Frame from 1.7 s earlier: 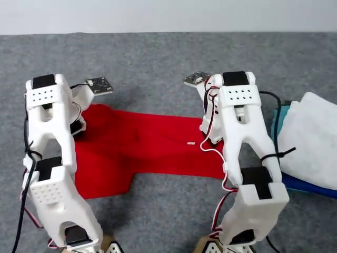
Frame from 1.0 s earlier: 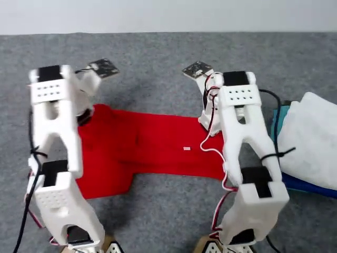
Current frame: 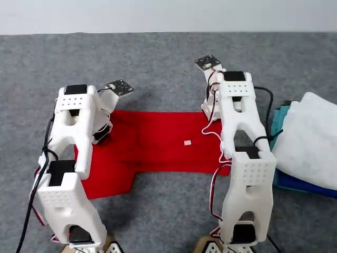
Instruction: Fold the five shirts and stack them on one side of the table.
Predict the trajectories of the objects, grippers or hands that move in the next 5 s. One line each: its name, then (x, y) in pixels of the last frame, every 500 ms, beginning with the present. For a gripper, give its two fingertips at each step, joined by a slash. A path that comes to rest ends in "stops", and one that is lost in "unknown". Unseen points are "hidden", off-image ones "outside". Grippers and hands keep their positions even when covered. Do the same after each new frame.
left gripper: (99, 147)/(85, 142) (92, 146)/(79, 142) (89, 146)/(76, 142) (89, 146)/(76, 142) (89, 146)/(76, 142) (85, 134)/(72, 131) (80, 127)/(67, 124) (74, 125)/(61, 122) (66, 123)/(54, 121) (54, 122)/(42, 121) (46, 122)/(34, 122)
right gripper: (218, 123)/(226, 120) (214, 138)/(228, 133) (210, 146)/(227, 139) (214, 145)/(230, 140) (217, 144)/(225, 142) (220, 162)/(226, 159) (218, 172)/(223, 170) (209, 172)/(215, 170) (200, 179)/(206, 175) (189, 157)/(200, 152) (183, 176)/(192, 171)

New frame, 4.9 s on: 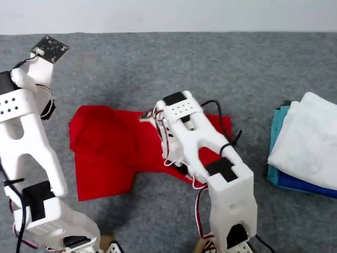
left gripper: (49, 121)/(37, 121) (33, 126)/(21, 126) (23, 132)/(12, 131) (25, 139)/(13, 138) (26, 146)/(14, 145) (32, 153)/(20, 153) (41, 157)/(29, 157) (54, 154)/(42, 153) (56, 153)/(45, 152) (57, 155)/(45, 154) (59, 154)/(47, 154)
right gripper: (187, 176)/(196, 171) (166, 174)/(175, 169) (162, 168)/(170, 163) (181, 157)/(189, 154) (200, 146)/(208, 144) (210, 147)/(225, 142) (216, 152)/(236, 142) (218, 154)/(229, 150) (219, 141)/(224, 140) (219, 129)/(224, 129) (219, 130)/(224, 130)

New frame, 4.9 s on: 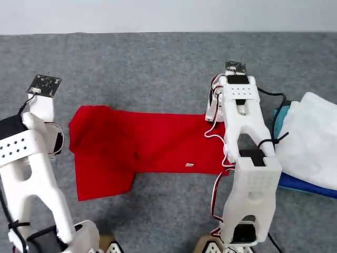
left gripper: (57, 155)/(46, 155) (65, 149)/(54, 148) (74, 143)/(62, 141) (90, 133)/(79, 130) (131, 116)/(120, 110) (131, 118)/(120, 112) (139, 113)/(128, 107) (141, 123)/(131, 118) (99, 122)/(88, 118) (65, 120)/(54, 119) outside
right gripper: (219, 130)/(224, 130) (219, 130)/(225, 130) (219, 130)/(227, 130) (219, 132)/(230, 131) (219, 142)/(234, 138) (223, 147)/(237, 142) (224, 137)/(236, 135) (224, 128)/(235, 126) (217, 129)/(228, 127) (201, 130)/(211, 127) (147, 134)/(156, 128)

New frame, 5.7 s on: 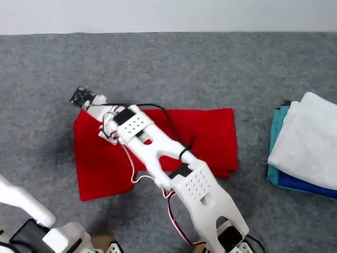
red shirt: (149, 145) (149, 145) (149, 145) (149, 145) (149, 145) (149, 145) (149, 145) (150, 149) (154, 143) stops
right gripper: (122, 143)/(128, 137) (111, 134)/(117, 127) (104, 146)/(111, 137) (100, 158)/(106, 148) (105, 173)/(112, 161) (99, 204)/(106, 190) (100, 201)/(107, 188) (103, 194)/(106, 191) (116, 165)/(119, 162) (125, 147)/(129, 143) (127, 138)/(135, 131)

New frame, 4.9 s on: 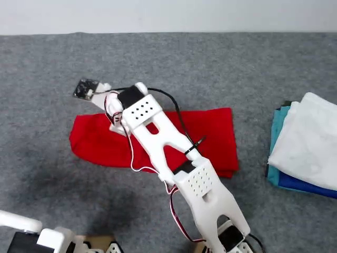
red shirt: (155, 141) (155, 141) (155, 141) (155, 141) (155, 141) (156, 141) (157, 141) (158, 140) (145, 139) (140, 137) (139, 138)
right gripper: (127, 139)/(134, 132) (130, 137)/(138, 130) (180, 128)/(191, 125) (202, 131)/(221, 128) (206, 138)/(227, 134) (200, 139)/(217, 135) (185, 136)/(197, 133) (171, 133)/(177, 130) (139, 135)/(143, 132) (120, 142)/(125, 137) (130, 133)/(139, 126)

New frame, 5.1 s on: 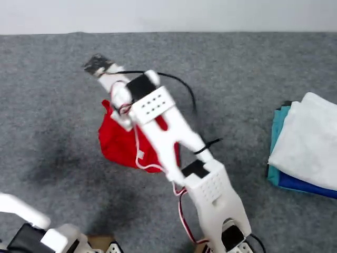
right gripper: (134, 130)/(143, 123) (162, 134)/(172, 128) (112, 166)/(118, 158) (133, 145)/(140, 138) (110, 156)/(116, 147) (118, 150)/(126, 143) (137, 138)/(146, 134) (156, 127)/(167, 124) (161, 130)/(173, 127) (162, 137)/(176, 132) (164, 144)/(178, 138)

